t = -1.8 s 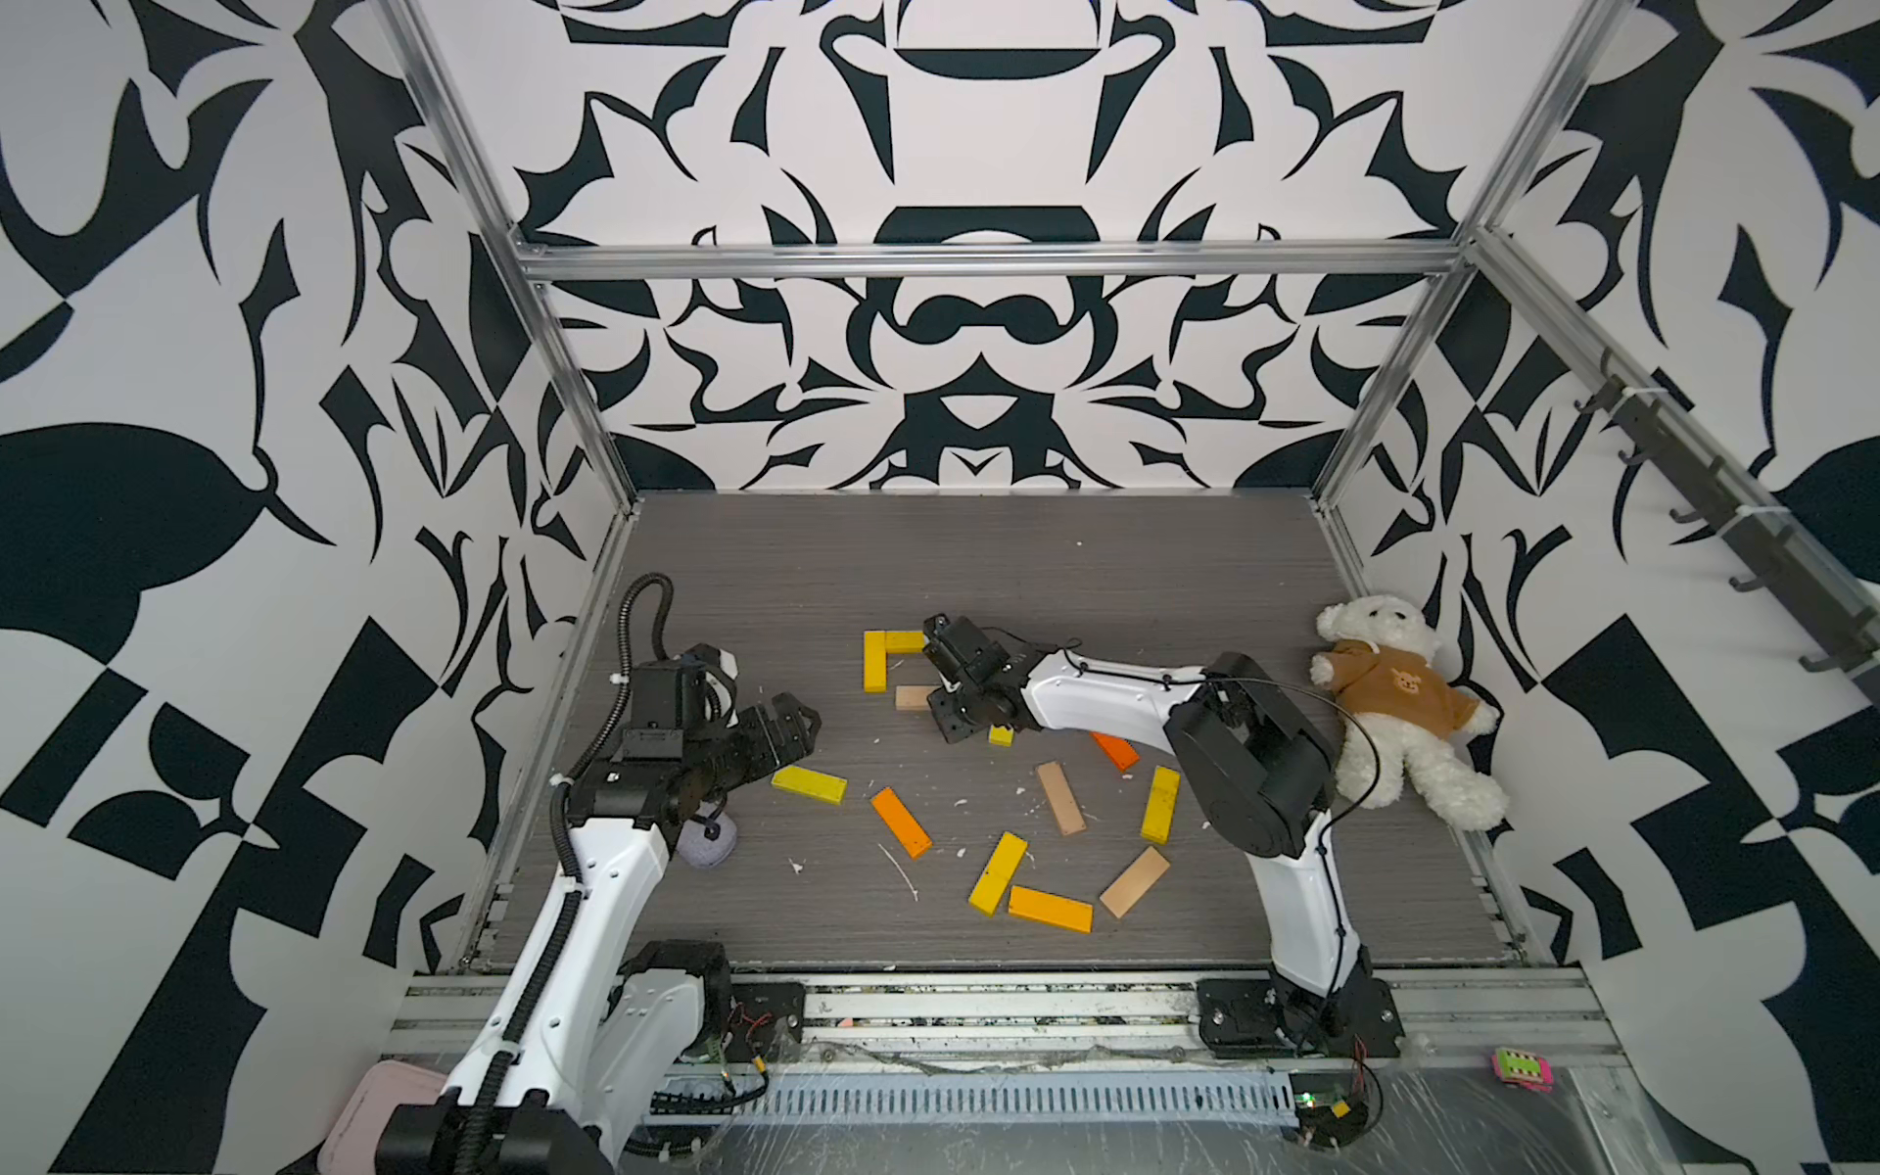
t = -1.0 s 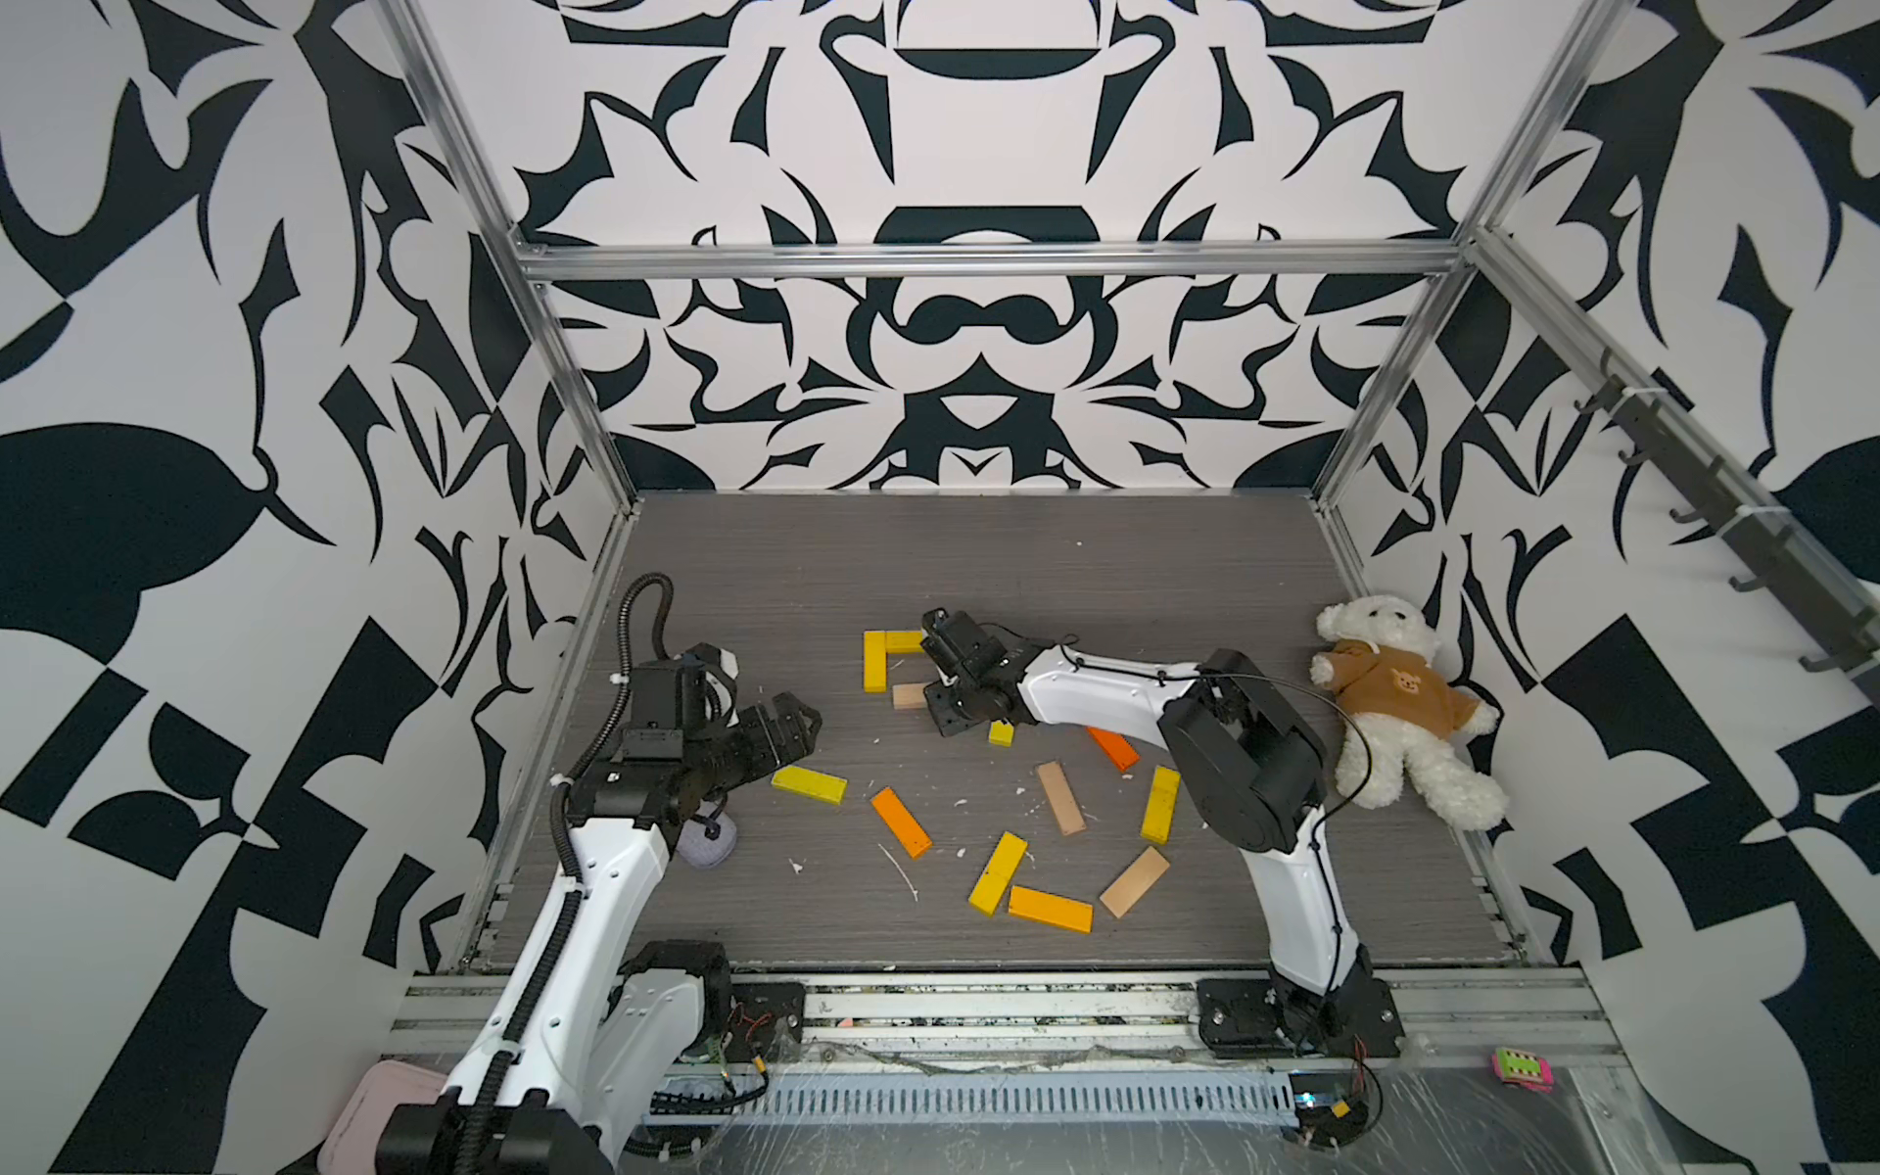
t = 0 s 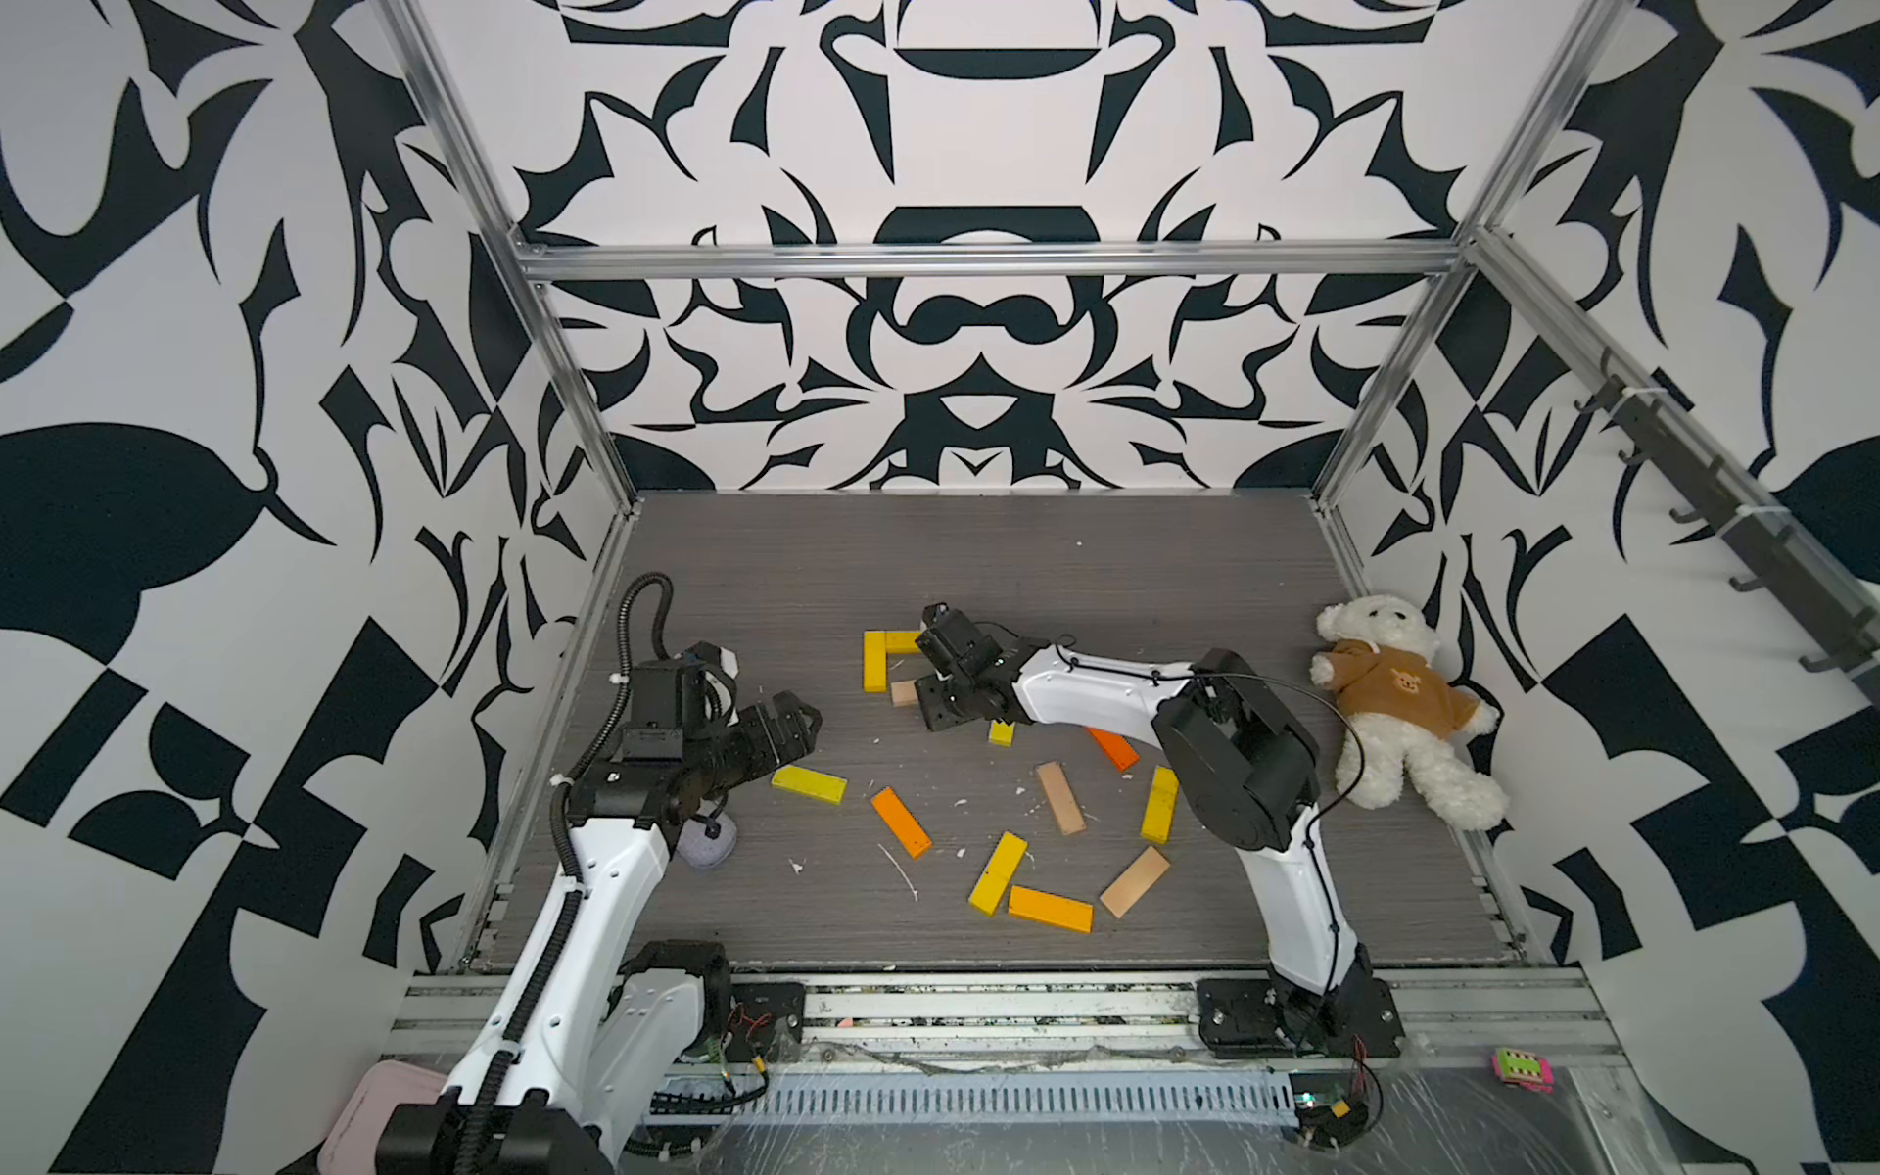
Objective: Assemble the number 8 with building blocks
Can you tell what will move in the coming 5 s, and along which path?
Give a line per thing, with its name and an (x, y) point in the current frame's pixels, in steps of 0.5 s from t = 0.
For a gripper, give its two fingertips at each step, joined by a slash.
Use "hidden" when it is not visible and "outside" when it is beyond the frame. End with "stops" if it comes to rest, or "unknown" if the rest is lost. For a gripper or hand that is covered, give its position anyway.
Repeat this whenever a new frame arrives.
yellow block: (808, 784) (808, 784) (808, 784) (808, 784) hidden hidden hidden hidden (836, 767) (848, 754) (859, 742)
left gripper: (817, 714)/(811, 743) (817, 714)/(811, 743) (817, 714)/(811, 743) (819, 714)/(813, 743) (825, 737)/(817, 767) (831, 767)/(821, 796) (839, 778)/(821, 802) (847, 778)/(818, 793) (856, 774)/(821, 782) (867, 762)/(832, 769) (877, 751)/(842, 756)
right gripper: (931, 679)/(934, 714) (928, 676)/(931, 711) (922, 676)/(925, 711) (920, 678)/(923, 716) (934, 711)/(945, 752) (953, 751)/(973, 796) (965, 765)/(987, 813) (971, 762)/(993, 812) (980, 761)/(1001, 812) (990, 763)/(1015, 816) (997, 765)/(1025, 821)

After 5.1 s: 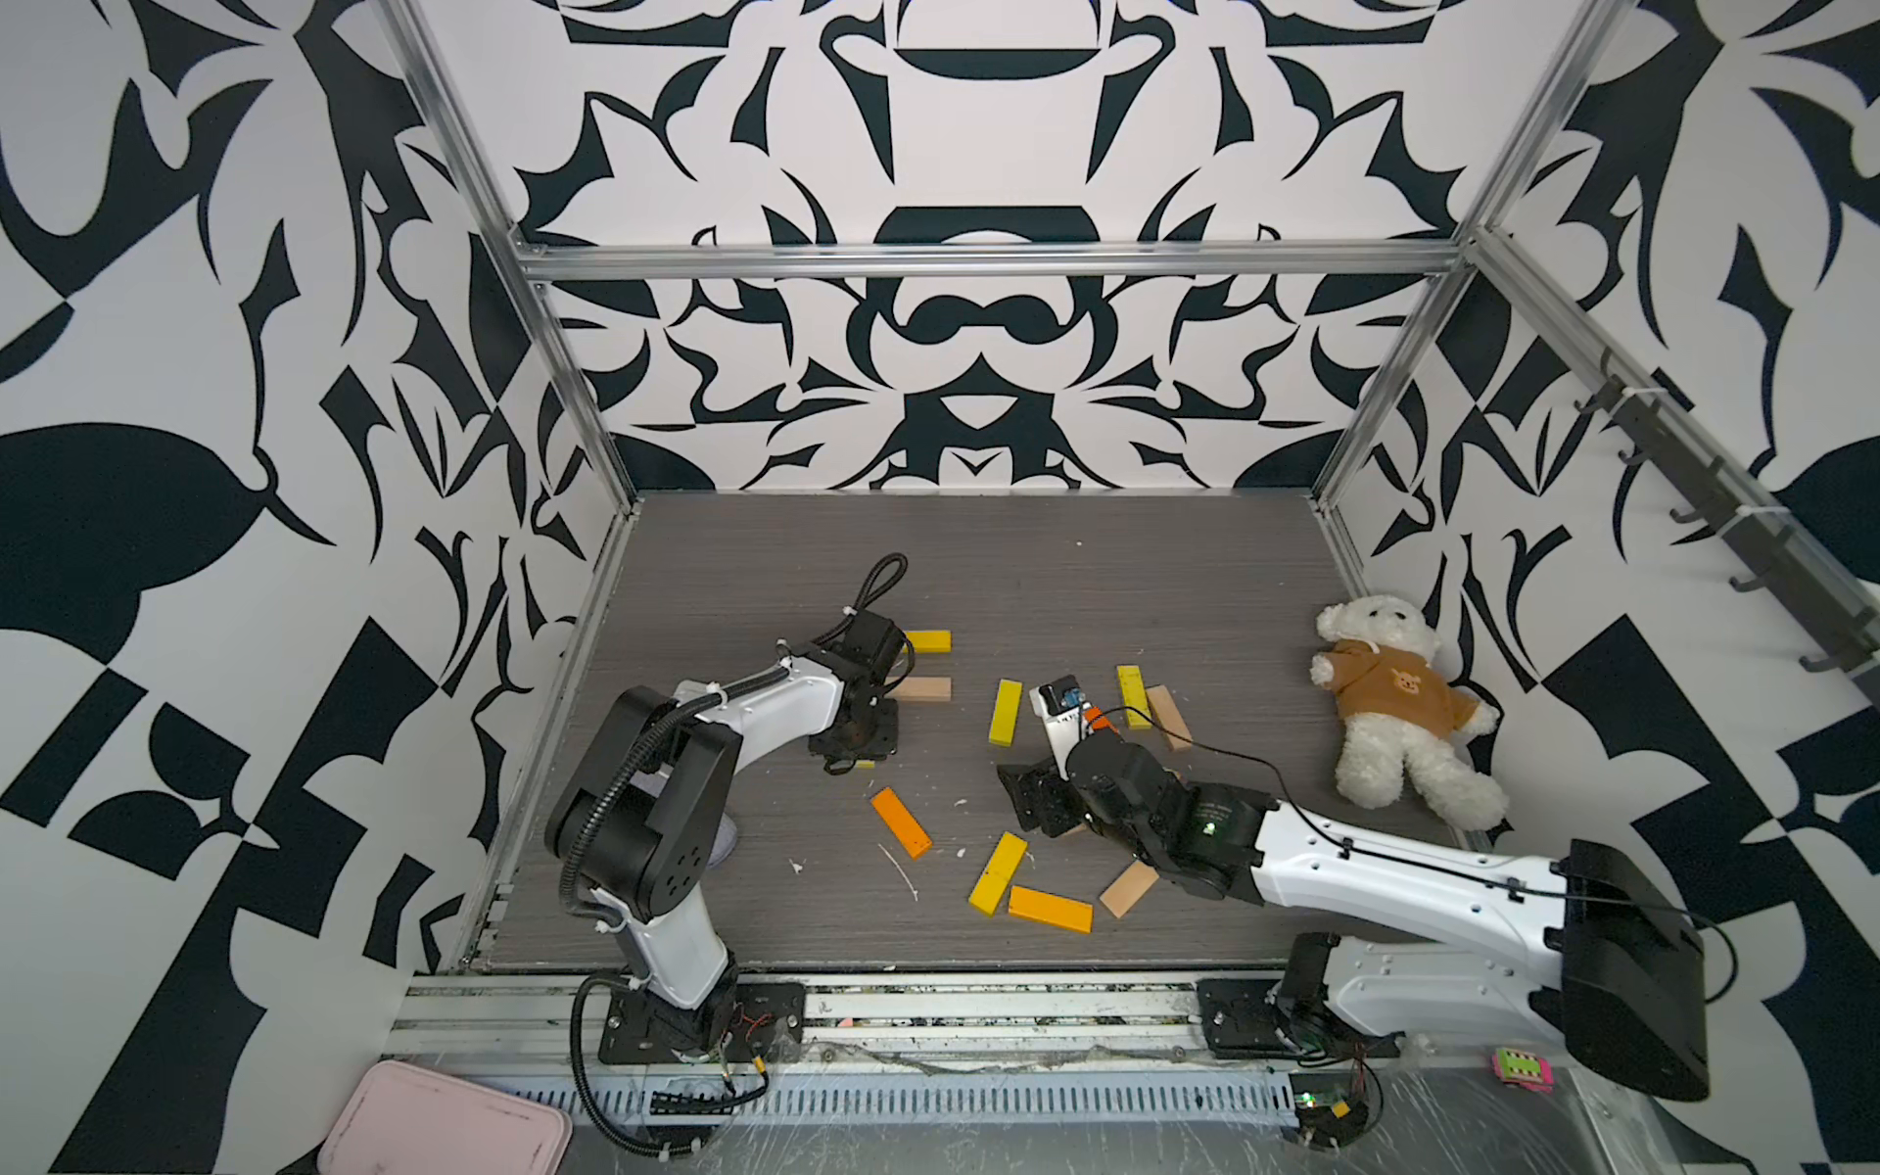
left gripper: (878, 749)/(843, 755) (882, 745)/(847, 750) (885, 743)/(850, 746) (887, 740)/(852, 743) (887, 737)/(852, 740) (889, 738)/(851, 741) (891, 733)/(855, 743) (870, 707)/(867, 744) (811, 715)/(808, 762) (802, 718)/(798, 775) (820, 722)/(804, 782)
right gripper: (996, 767)/(1025, 822) (998, 768)/(1026, 824) (1002, 770)/(1028, 828) (1002, 770)/(1028, 828) (1002, 770)/(1028, 829) (1003, 774)/(1029, 832) (998, 775)/(1025, 832) (957, 776)/(983, 824) (892, 799)/(919, 826) (884, 827)/(919, 811) (901, 813)/(936, 798)

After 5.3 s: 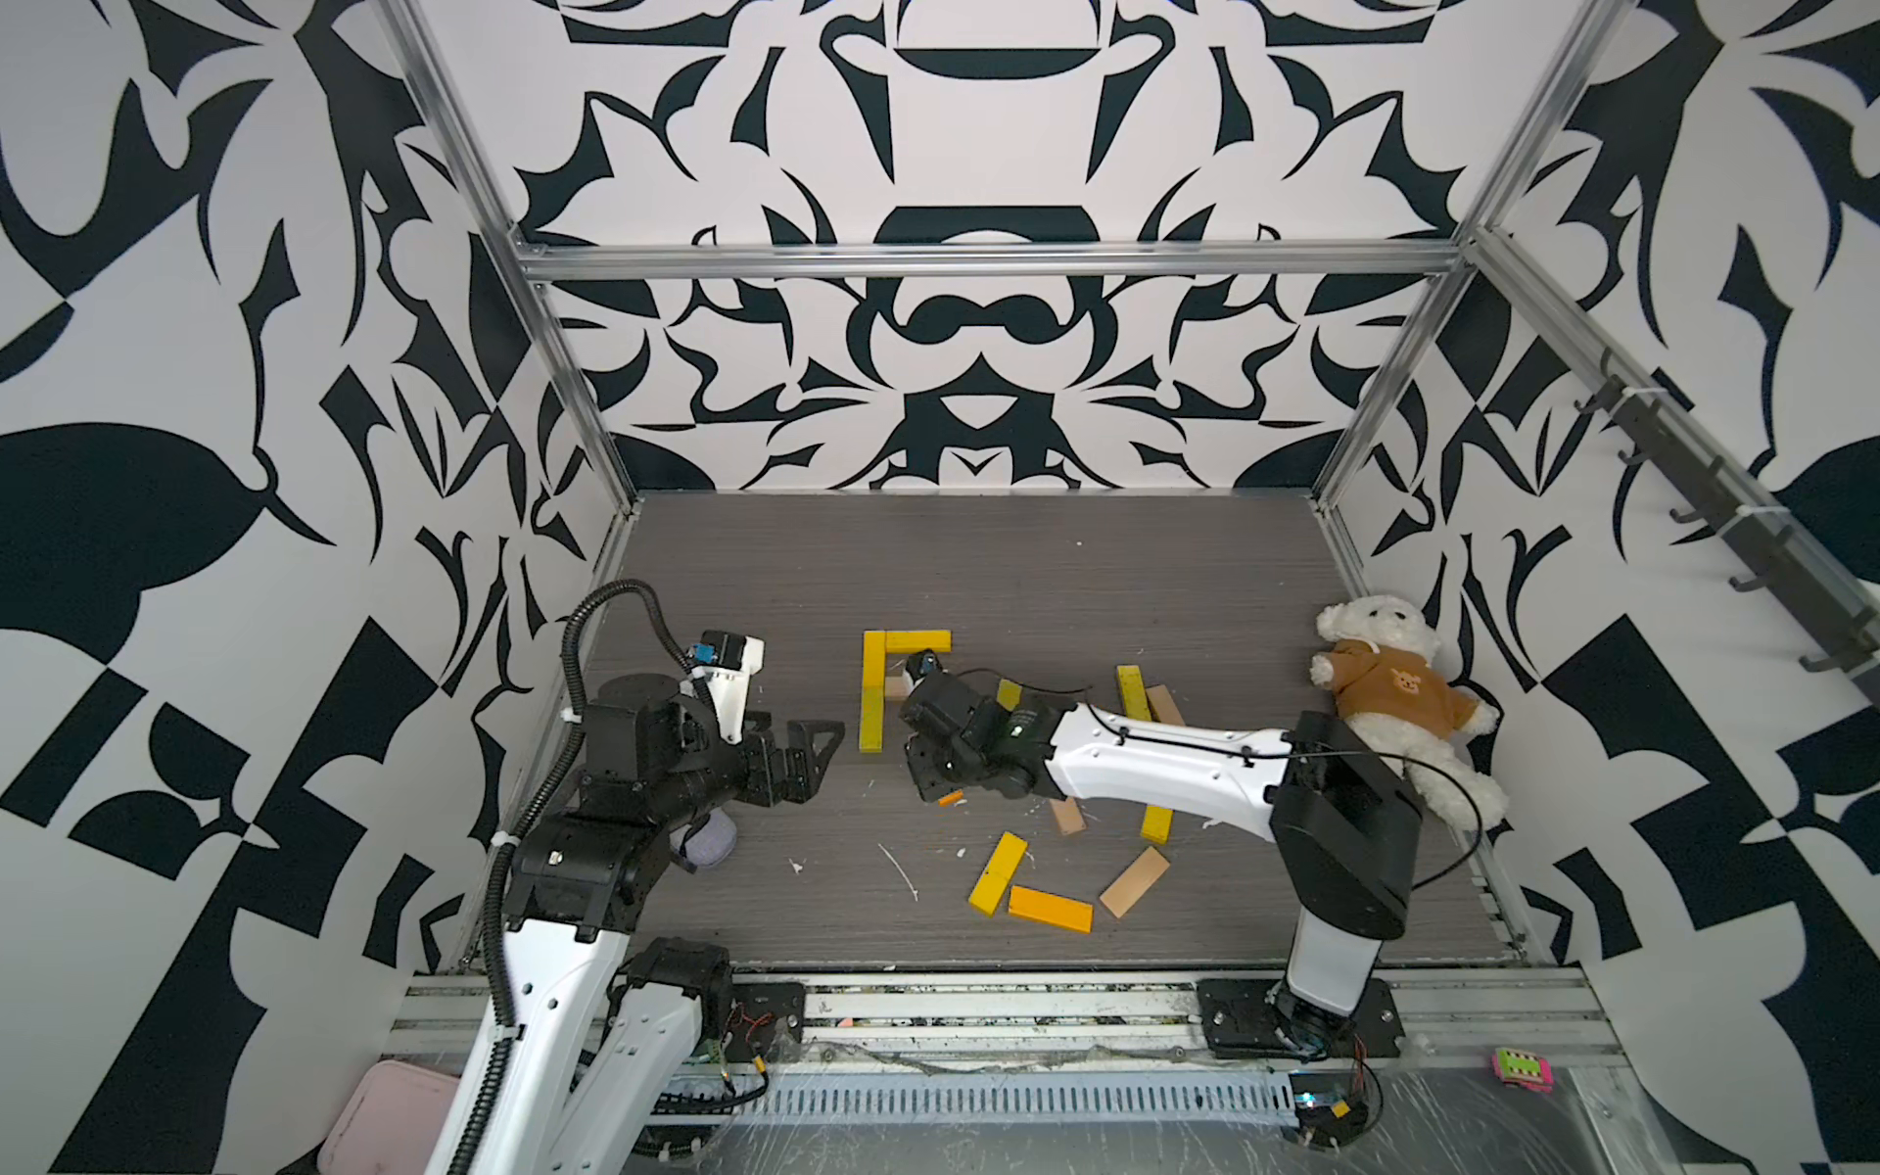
orange block: (940, 775) (998, 693) (982, 679) (968, 666) stops
left gripper: (846, 726)/(817, 787) (835, 711)/(882, 755) stops
right gripper: (922, 790)/(958, 778) (981, 701)/(1016, 699) (965, 680)/(1000, 681) (951, 663)/(986, 666) (951, 664)/(984, 667) (953, 669)/(986, 670) (951, 666)/(984, 668) (949, 664)/(981, 667) (948, 663)/(980, 666) (946, 661)/(978, 664) (947, 642)/(976, 660)

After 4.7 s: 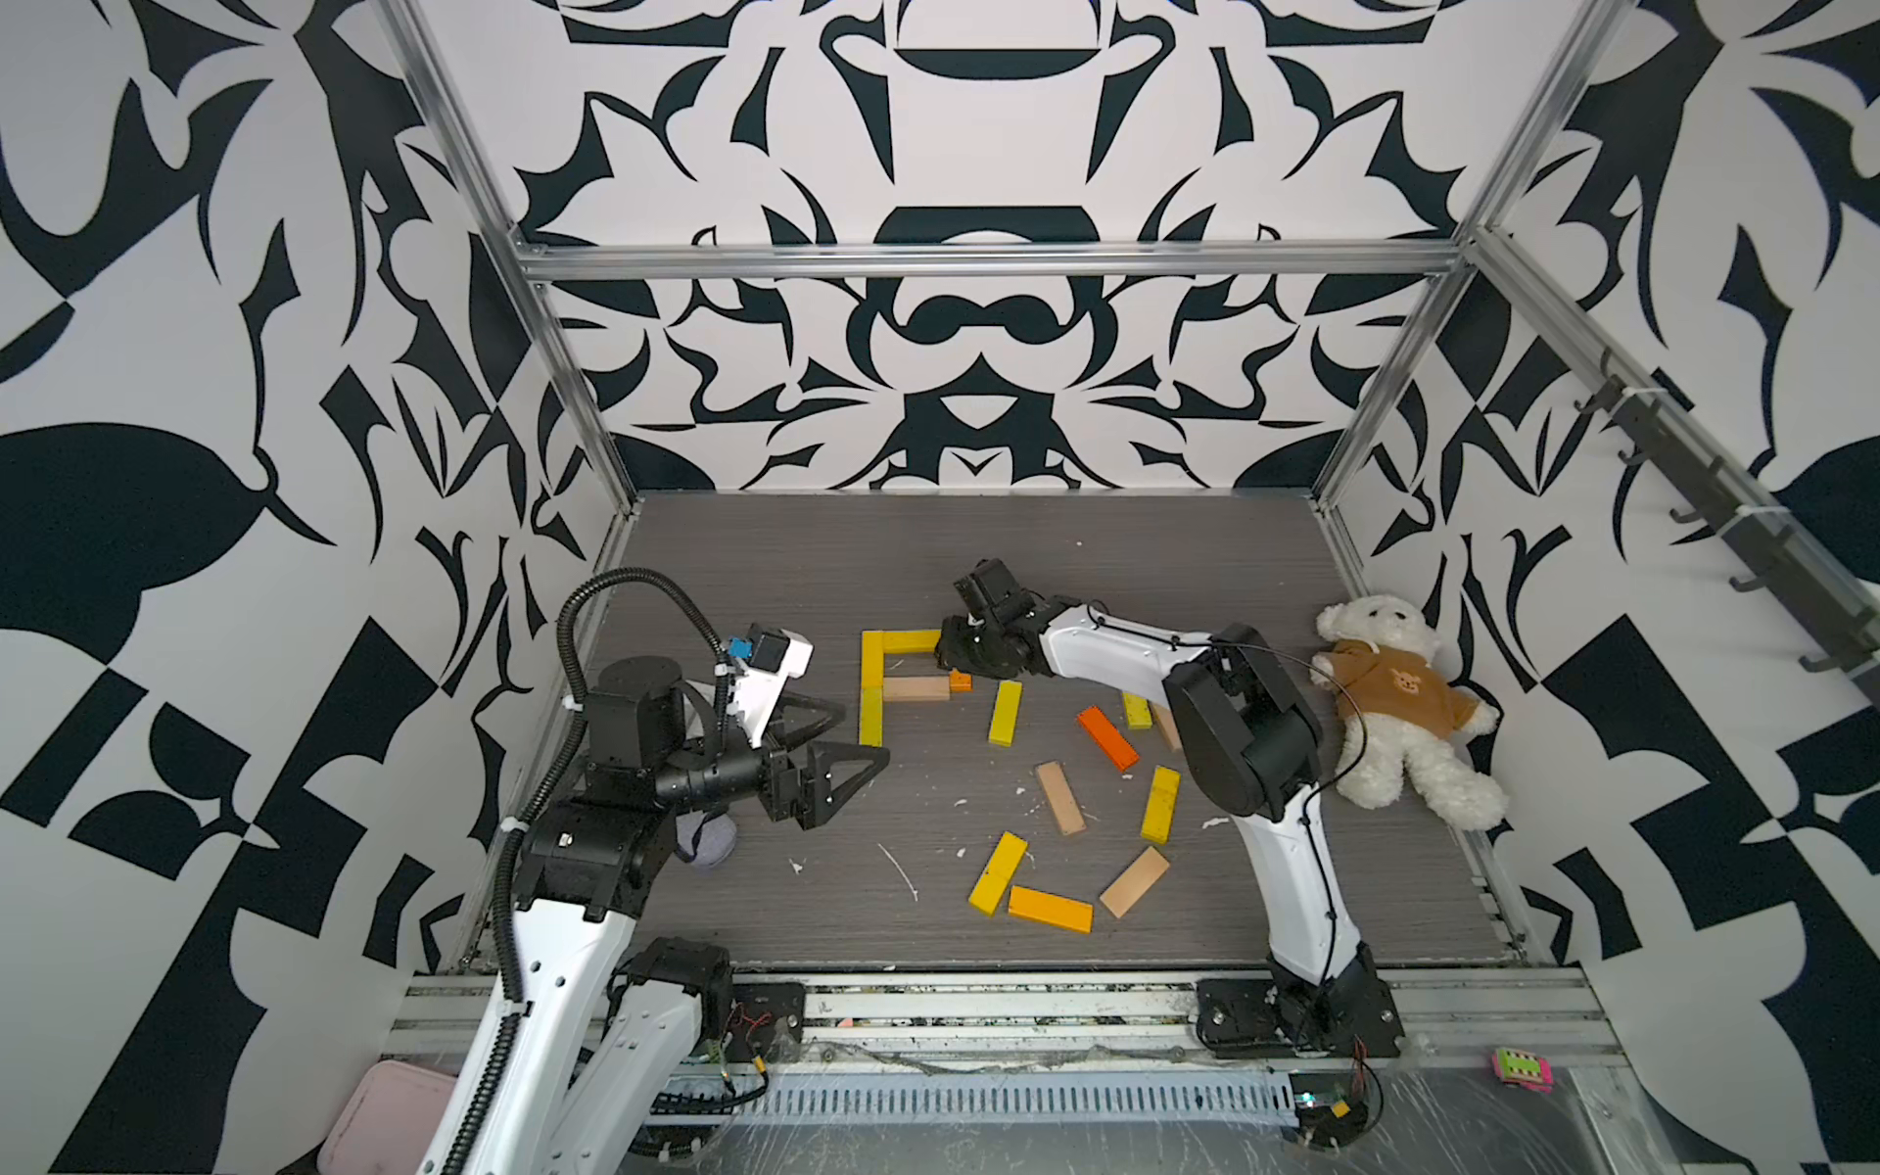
yellow block: (1005, 714) (1005, 714) (1005, 714) hidden hidden hidden hidden (967, 720) stops
right gripper: (940, 658)/(981, 664) (952, 632)/(972, 658) (1002, 696)/(1028, 708) (994, 711)/(1025, 719) (986, 726)/(1021, 731) (975, 734)/(1013, 737) (961, 733)/(997, 735) (949, 731)/(984, 734) stops

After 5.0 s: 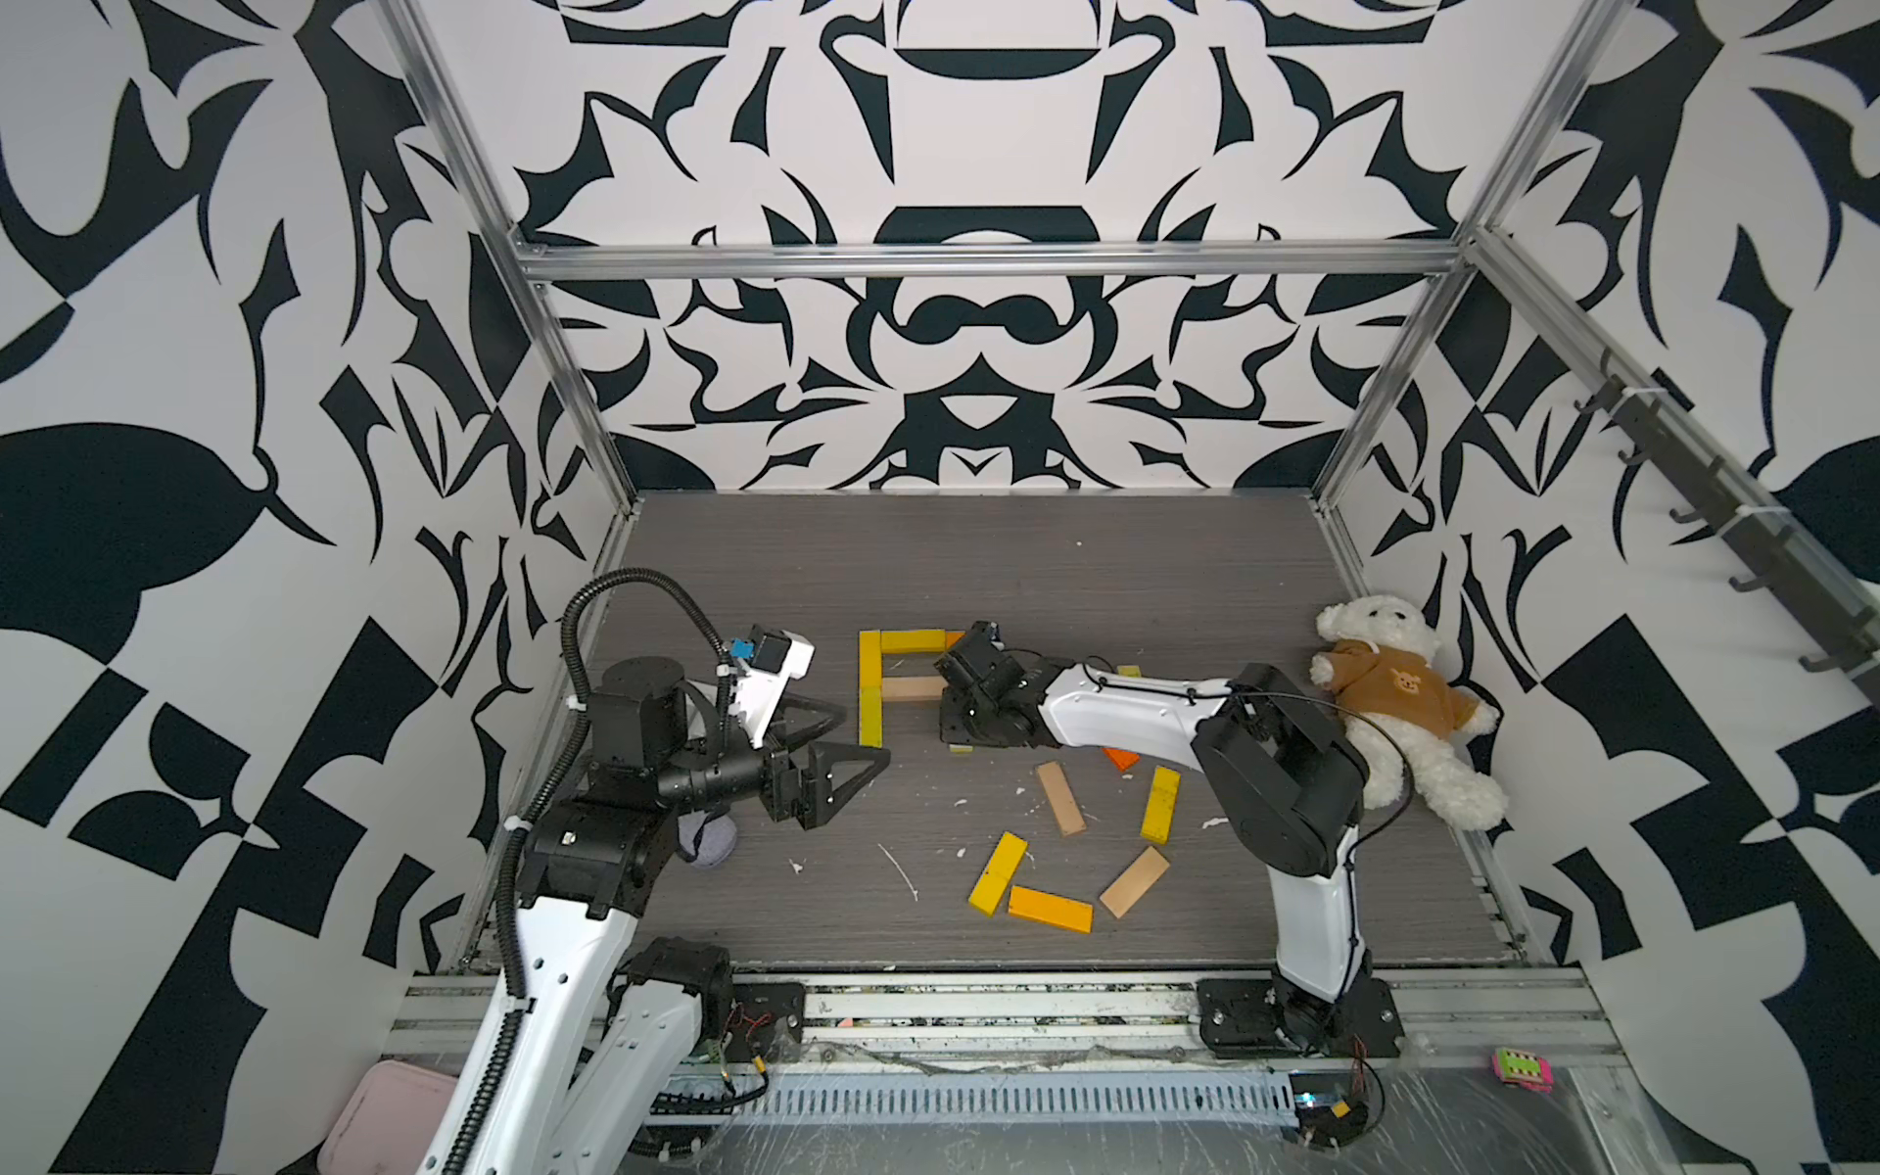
golden yellow block: (999, 872) (999, 872) (999, 872) (999, 872) (999, 872) hidden (999, 872) (997, 864) (994, 843) (990, 822) (955, 726)
left gripper: (843, 711)/(890, 758) (843, 711)/(890, 758) (843, 711)/(890, 758) (897, 745)/(922, 772) (984, 836)/(969, 879) (1026, 875)/(1026, 915) (990, 868)/(1025, 892) (985, 858)/(1017, 879) (980, 837)/(1012, 860) (975, 817)/(1007, 840) (940, 734)/(963, 752)
right gripper: (943, 731)/(978, 734) (940, 728)/(975, 731) (940, 728)/(978, 731) (988, 735)/(1014, 766) (1068, 759)/(1095, 811) (1123, 776)/(1155, 839) (1137, 781)/(1169, 846) (1136, 781)/(1168, 846) (1133, 781)/(1166, 848) (1131, 781)/(1163, 849) (1078, 808)/(1125, 869)

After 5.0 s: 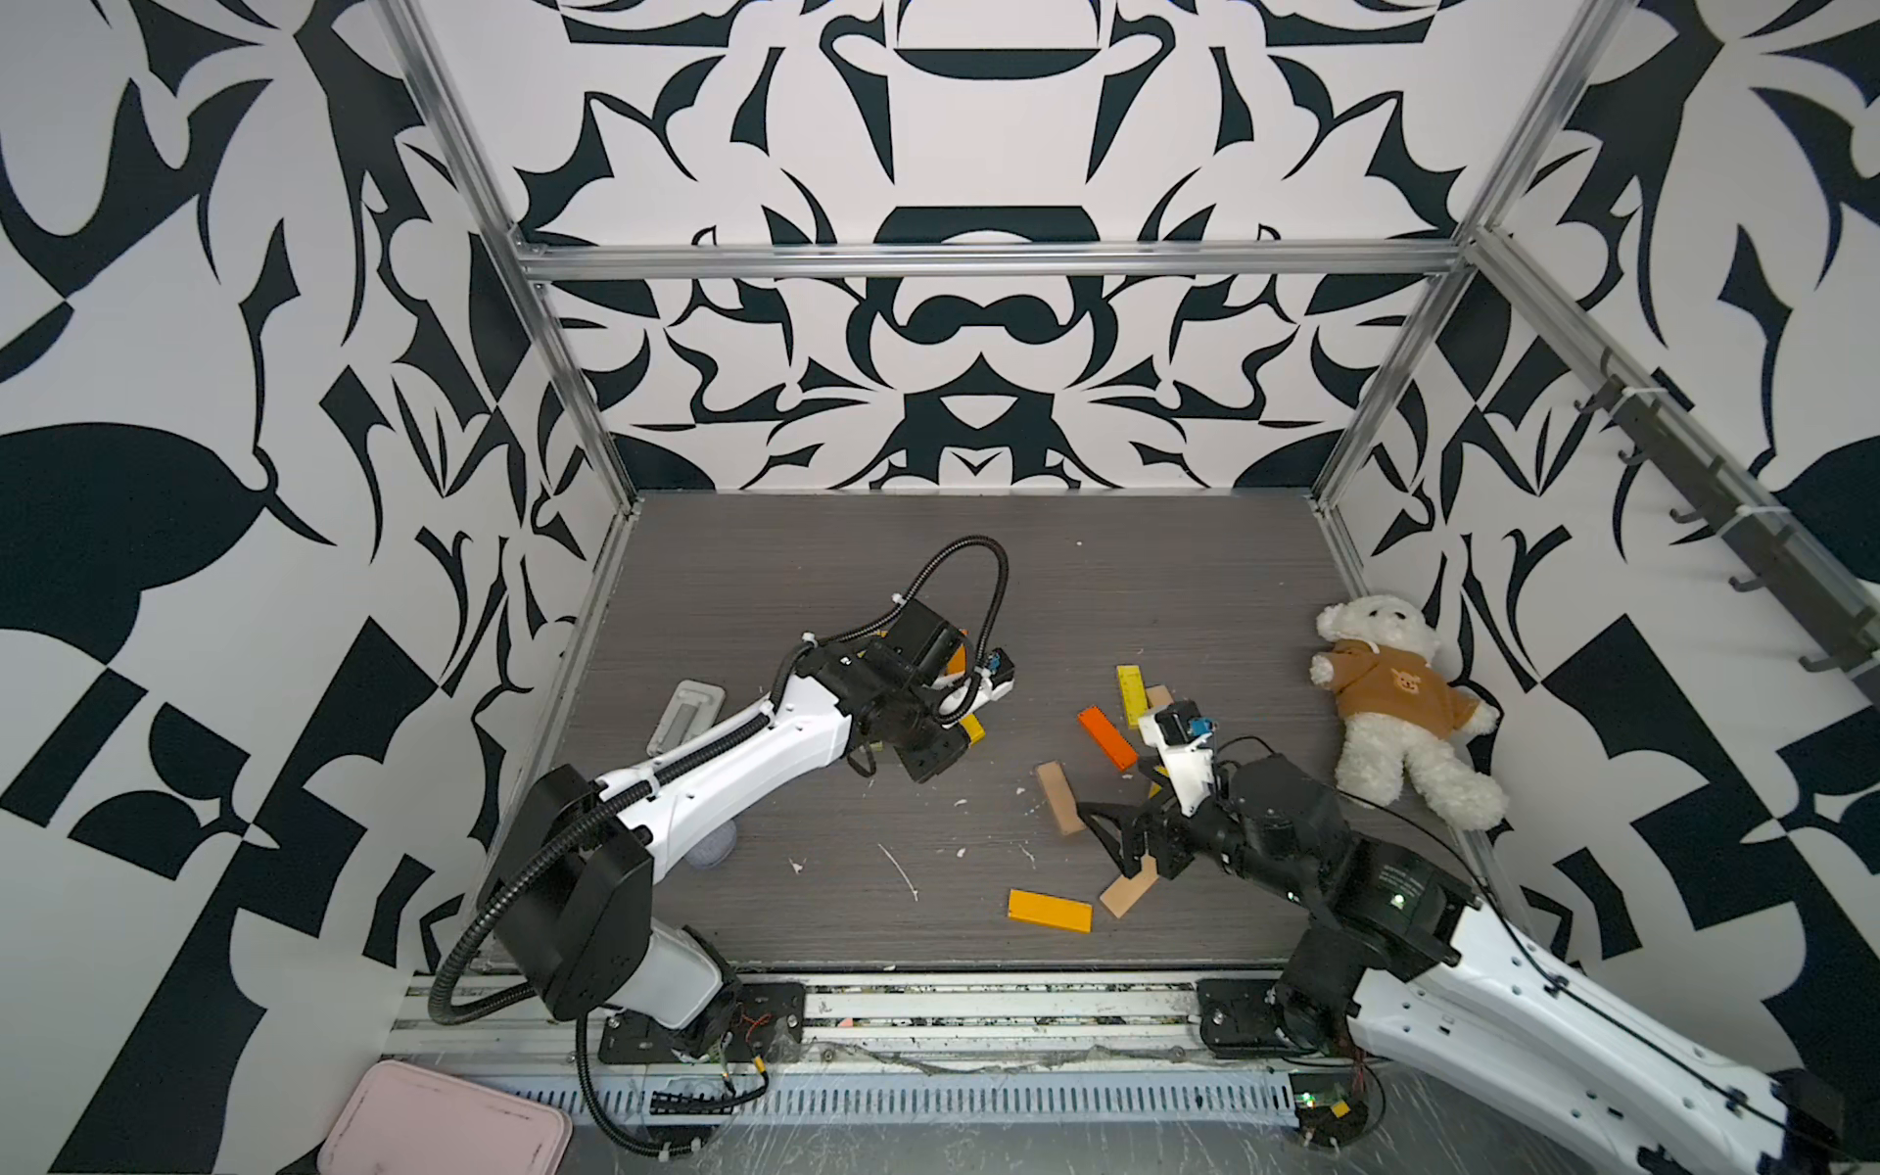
golden yellow block: (955, 726) (925, 731) (920, 773) (914, 814) (920, 837) (920, 837) (920, 837) (920, 837) (920, 837) (905, 799) (896, 743)
left gripper: (940, 734)/(963, 752) (908, 740)/(937, 740) (902, 777)/(934, 779) (896, 814)/(931, 817) (925, 820)/(952, 843) (919, 824)/(943, 851) (915, 825)/(938, 855) (911, 825)/(937, 852) (911, 825)/(934, 849) (896, 793)/(920, 820) (884, 743)/(908, 764)

